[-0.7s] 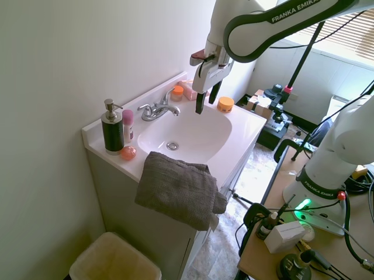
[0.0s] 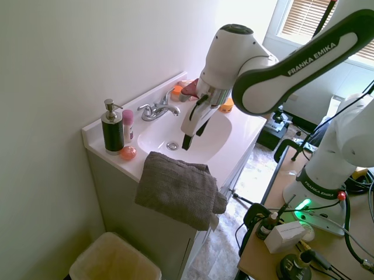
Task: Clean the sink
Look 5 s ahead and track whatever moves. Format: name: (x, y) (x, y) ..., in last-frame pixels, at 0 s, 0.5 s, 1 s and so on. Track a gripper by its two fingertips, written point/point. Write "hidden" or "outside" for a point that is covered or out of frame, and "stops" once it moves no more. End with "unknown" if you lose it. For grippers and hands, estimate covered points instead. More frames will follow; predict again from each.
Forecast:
gray towel: (179, 190) (179, 190) (179, 190) (179, 189) (179, 183) (178, 173) (178, 162) (187, 156) (199, 145) (202, 136) (203, 130)
gripper: (199, 134)/(187, 147) (189, 166)/(175, 184) (187, 174)/(173, 192) (186, 174)/(172, 192) (183, 173)/(174, 183) (178, 167)/(174, 169) (177, 156)/(173, 157) (190, 159)/(186, 160) (204, 141)/(200, 143) (206, 128)/(203, 130) (206, 129)/(203, 131)

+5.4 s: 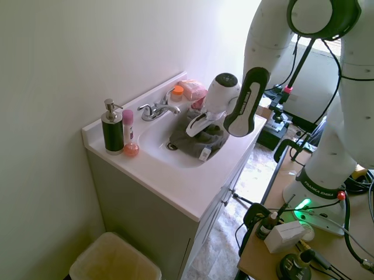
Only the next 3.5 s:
gray towel: (198, 134) (191, 140) (180, 151) (181, 157) (187, 161) (190, 166) (190, 173) (189, 180)
gripper: (199, 135)/(196, 137) (192, 142)/(189, 145) (179, 155)/(175, 157) (175, 161)/(171, 162) (184, 158)/(180, 159) (188, 153)/(185, 156) (189, 164)/(186, 168) (191, 168)/(187, 174)

